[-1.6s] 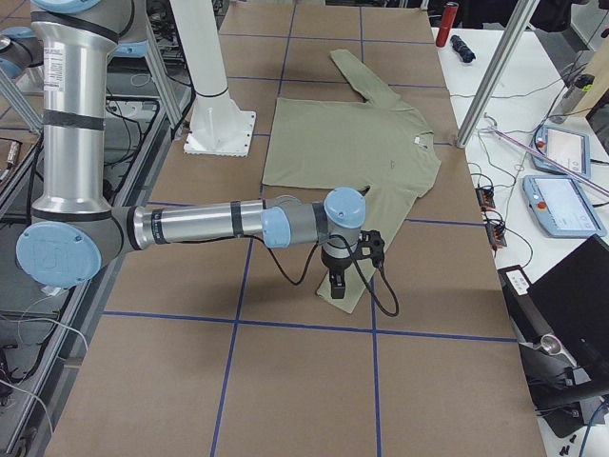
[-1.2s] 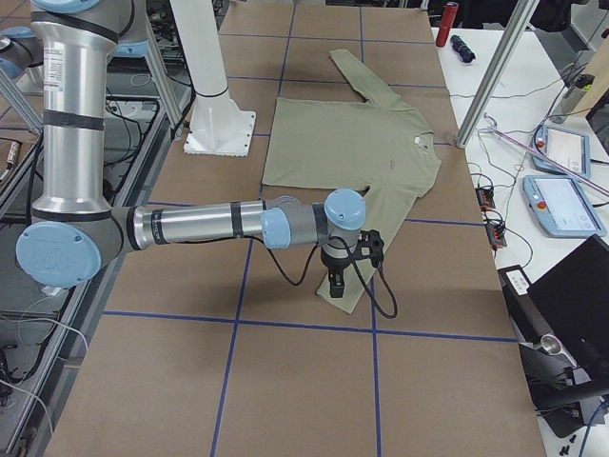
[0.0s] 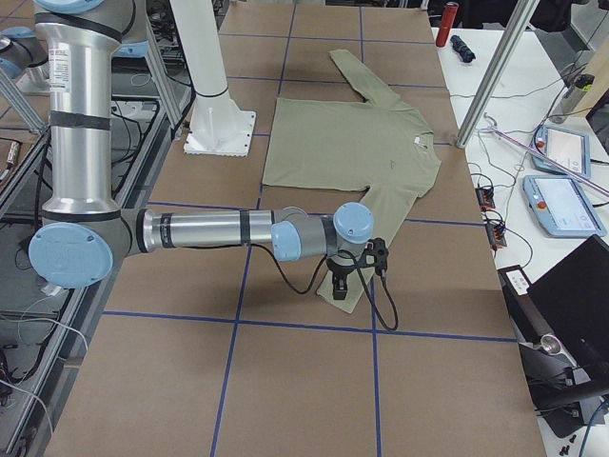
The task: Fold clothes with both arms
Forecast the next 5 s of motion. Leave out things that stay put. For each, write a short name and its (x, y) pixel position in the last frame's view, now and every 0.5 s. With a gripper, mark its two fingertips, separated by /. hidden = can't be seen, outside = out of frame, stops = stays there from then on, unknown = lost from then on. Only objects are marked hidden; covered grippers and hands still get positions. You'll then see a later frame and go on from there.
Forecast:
olive green long-sleeve shirt: (354, 158) (354, 158) (354, 158) (354, 158) (354, 158) (354, 158) (354, 157) (354, 156) (353, 150) (351, 145) (349, 141)
robot's right gripper: (336, 262)/(337, 293) (353, 279)/(357, 308) (356, 278)/(357, 305) (353, 288)/(352, 312) (350, 296)/(348, 317) (350, 302)/(349, 306) (355, 286)/(355, 287) (364, 225)/(364, 225) (379, 155)/(379, 156) (375, 102)/(375, 102) (371, 87)/(371, 88)

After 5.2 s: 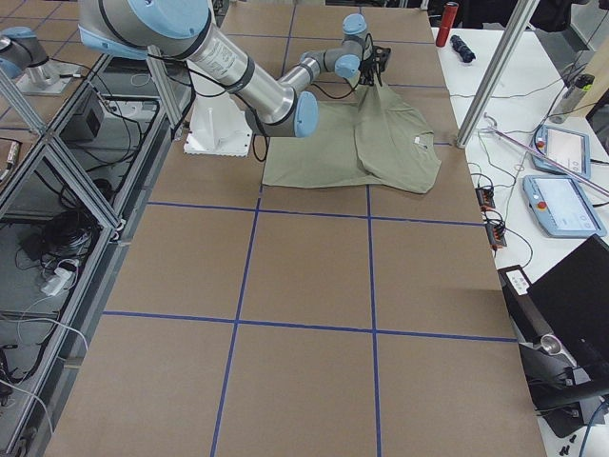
robot's left gripper: outside/(349, 2) outside/(349, 2) outside/(349, 2) outside/(349, 3) (358, 15)/(354, 19) (355, 32)/(354, 36) (353, 40)/(352, 45) (353, 41)/(353, 46) (351, 44)/(351, 50) (346, 48)/(346, 54) (345, 51)/(344, 55)
robot's right gripper: (372, 85)/(372, 86) (378, 84)/(377, 84) (384, 85)/(383, 85) (386, 76)/(382, 88) (384, 70)/(377, 88) (382, 84)/(375, 102) (379, 109)/(371, 130) (373, 130)/(367, 153) (371, 139)/(365, 162) stops

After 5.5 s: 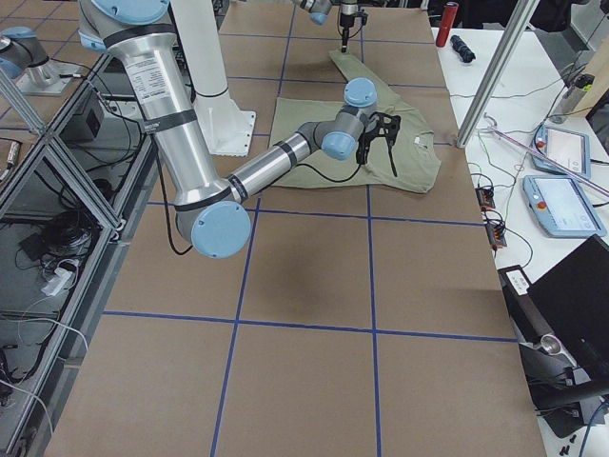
robot's left gripper: (343, 53)/(343, 54) (344, 50)/(344, 51) (360, 54)/(361, 54) (381, 79)/(381, 79) (387, 125)/(387, 125) (381, 149)/(381, 149) (381, 157)/(381, 157) (375, 161)/(379, 161) (365, 155)/(374, 154) (347, 120)/(353, 118) (333, 81)/(336, 78)
robot's right gripper: (371, 138)/(365, 162) (371, 139)/(364, 163) (366, 157)/(361, 181) (366, 189)/(363, 214) (361, 203)/(359, 229) (360, 208)/(357, 235) (359, 209)/(356, 235) (359, 209)/(356, 235) (360, 199)/(356, 225) (344, 175)/(335, 199) (312, 160)/(301, 181)

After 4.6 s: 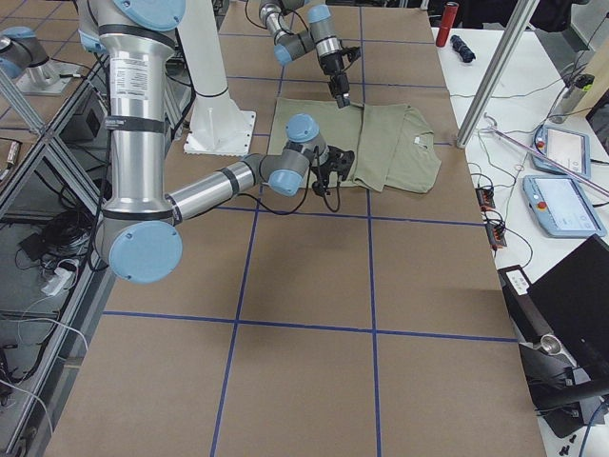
robot's left gripper: (343, 110)/(349, 108) (332, 79)/(335, 76) (332, 75)/(335, 71) (333, 74)/(337, 70) (334, 74)/(337, 70) (334, 74)/(337, 70) (335, 74)/(338, 70) (332, 74)/(336, 70) (315, 77)/(319, 75) (305, 84)/(310, 85) (295, 89)/(301, 94)
robot's right gripper: (339, 171)/(329, 194) (305, 160)/(293, 180) (279, 161)/(268, 179) (272, 167)/(261, 182) (271, 172)/(259, 185) (268, 177)/(261, 184) (266, 179)/(265, 181) (265, 177)/(265, 177) (263, 174)/(263, 174) (262, 170)/(262, 171) (263, 168)/(262, 168)

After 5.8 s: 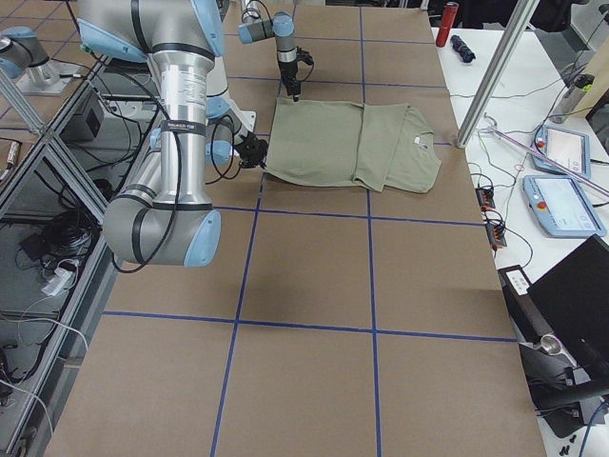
olive green long-sleeve shirt: (348, 145) (348, 145) (348, 145) (348, 145) (346, 144) (343, 142) (339, 140) (345, 140) (357, 140) (368, 141) (370, 141)
robot's left gripper: (291, 96)/(297, 102) (284, 96)/(290, 103) (279, 98)/(284, 105) (279, 102)/(280, 103) (271, 96)/(271, 96) (255, 89)/(256, 90) (263, 86)/(263, 87) (289, 80)/(289, 80) (327, 82)/(327, 83) (356, 81)/(356, 81) (378, 82)/(378, 82)
robot's right gripper: (265, 167)/(264, 168) (265, 168)/(264, 169) (265, 168)/(264, 169) (265, 168)/(265, 169) (265, 168)/(264, 168) (255, 164)/(254, 164) (260, 152)/(259, 152) (280, 152)/(280, 153) (330, 155)/(330, 155) (379, 155)/(379, 156) (404, 158)/(403, 158)

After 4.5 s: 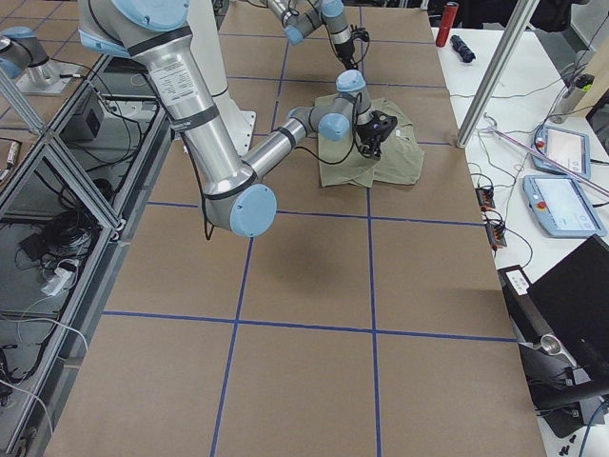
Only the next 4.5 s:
robot's left gripper: (354, 82)/(354, 82) (376, 81)/(377, 82) (387, 89)/(387, 89) (388, 91)/(389, 91) (388, 92)/(389, 92) (388, 90)/(390, 92) (385, 85)/(387, 86) stops
robot's right gripper: (376, 155)/(376, 156) (403, 158)/(402, 158) (412, 164)/(412, 165) (415, 170)/(415, 171) (416, 167)/(414, 170) (415, 163)/(410, 170) (381, 169)/(375, 177) (354, 172)/(345, 183) (351, 175)/(342, 186) (343, 181)/(340, 183)

